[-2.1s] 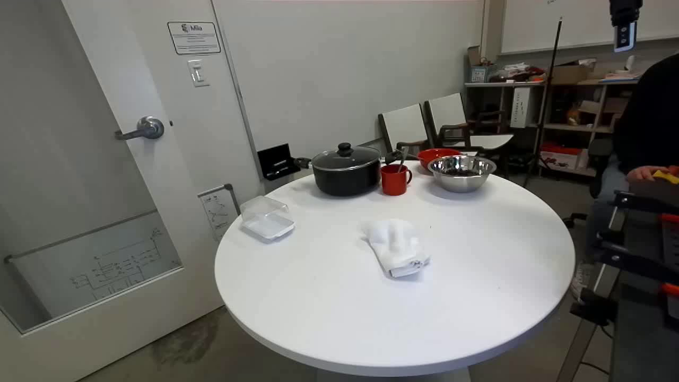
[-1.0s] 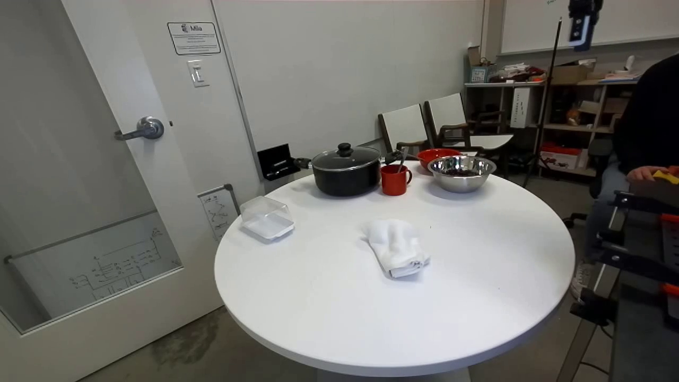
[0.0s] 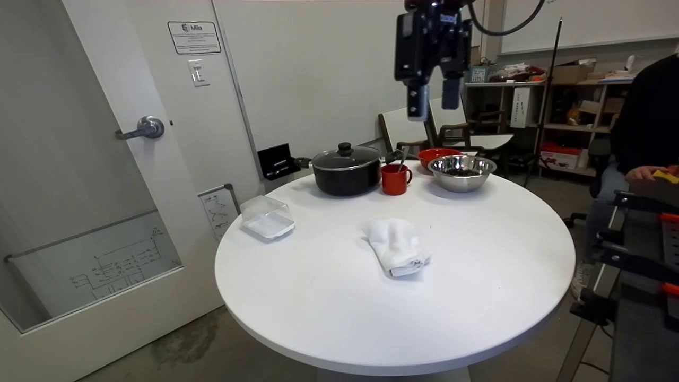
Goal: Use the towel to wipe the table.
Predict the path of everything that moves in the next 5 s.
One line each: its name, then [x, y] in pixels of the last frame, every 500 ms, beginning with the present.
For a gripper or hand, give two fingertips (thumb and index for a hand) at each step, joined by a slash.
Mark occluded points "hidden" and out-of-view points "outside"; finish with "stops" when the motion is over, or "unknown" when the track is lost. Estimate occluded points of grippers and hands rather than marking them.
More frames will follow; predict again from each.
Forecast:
human hand on the left: [664, 169]/[652, 179] [654, 167]/[641, 179] [632, 164]/[616, 177] [617, 163]/[598, 175] [613, 163]/[593, 175] [613, 163]/[593, 175] [619, 164]/[601, 176] [643, 166]/[630, 178] [665, 168]/[657, 180] stops
gripper: [447, 109]/[417, 121] [430, 113]/[396, 121] [392, 126]/[342, 130] [392, 134]/[346, 135] [390, 186]/[349, 181] [386, 221]/[349, 210] [399, 227]/[358, 222] [416, 226]/[374, 229] [416, 230]/[377, 229] [416, 233]/[377, 230] [412, 240]/[372, 235]

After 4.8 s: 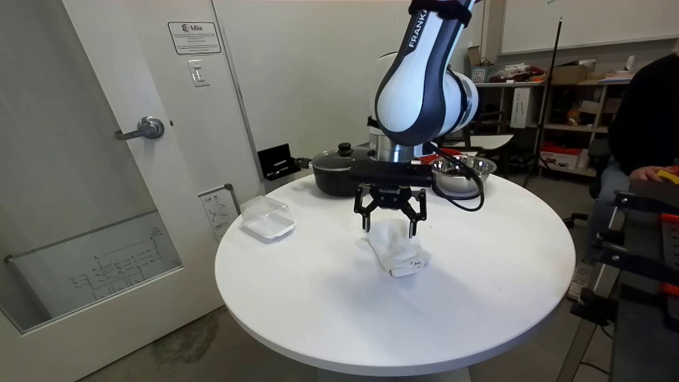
white towel: [396, 247] [396, 247] [396, 247] [394, 247] [392, 247] [391, 247] [390, 247] [393, 245] [405, 235] [414, 228] [404, 238]
gripper: [409, 236]/[369, 231] [420, 242]/[380, 239] [433, 251]/[393, 252] [423, 251]/[384, 252] [411, 254]/[385, 254] [399, 254]/[390, 254] [399, 255]/[389, 255] [398, 254]/[389, 253] [406, 241]/[398, 239] [417, 230]/[410, 227] [401, 243]/[394, 240]

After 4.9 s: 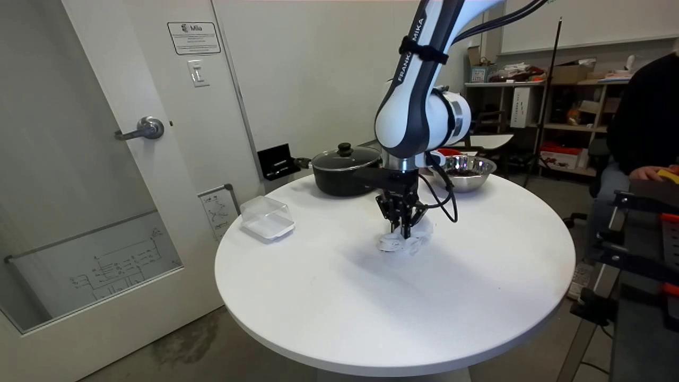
white towel: [405, 235] [393, 261] [384, 281] [403, 255] [420, 238] [417, 234] [391, 247] [359, 263] [328, 280] [345, 254] [366, 231]
human hand on the left: [665, 170]/[658, 180] [665, 170]/[658, 180] [665, 170]/[657, 180] [664, 169]/[655, 179] [661, 163]/[653, 177] [672, 149]/[668, 164] [675, 145]/[671, 157] [675, 143]/[671, 152] [675, 141]/[671, 147] [675, 141]/[670, 149] [675, 147]/[667, 158]
gripper: [404, 239]/[397, 237] [385, 280]/[375, 279] [388, 286]/[378, 286] [404, 256]/[396, 255] [422, 240]/[415, 238] [418, 237]/[411, 236] [390, 234]/[383, 232] [360, 247]/[353, 245] [329, 282]/[320, 280] [339, 262]/[331, 260] [364, 234]/[358, 231]

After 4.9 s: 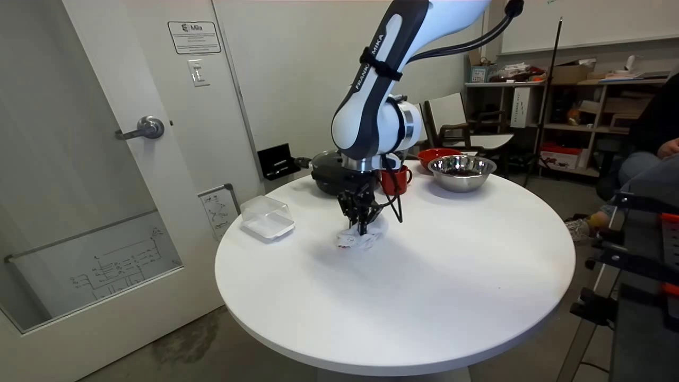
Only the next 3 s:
white towel: [363, 232] [388, 220] [393, 223] [379, 260] [372, 291] [380, 300] [389, 297]
gripper: [361, 237]/[355, 234] [385, 224]/[380, 221] [390, 228]/[384, 226] [384, 255]/[377, 253] [371, 299]/[361, 299] [384, 300]/[374, 300] [402, 293]/[392, 294]

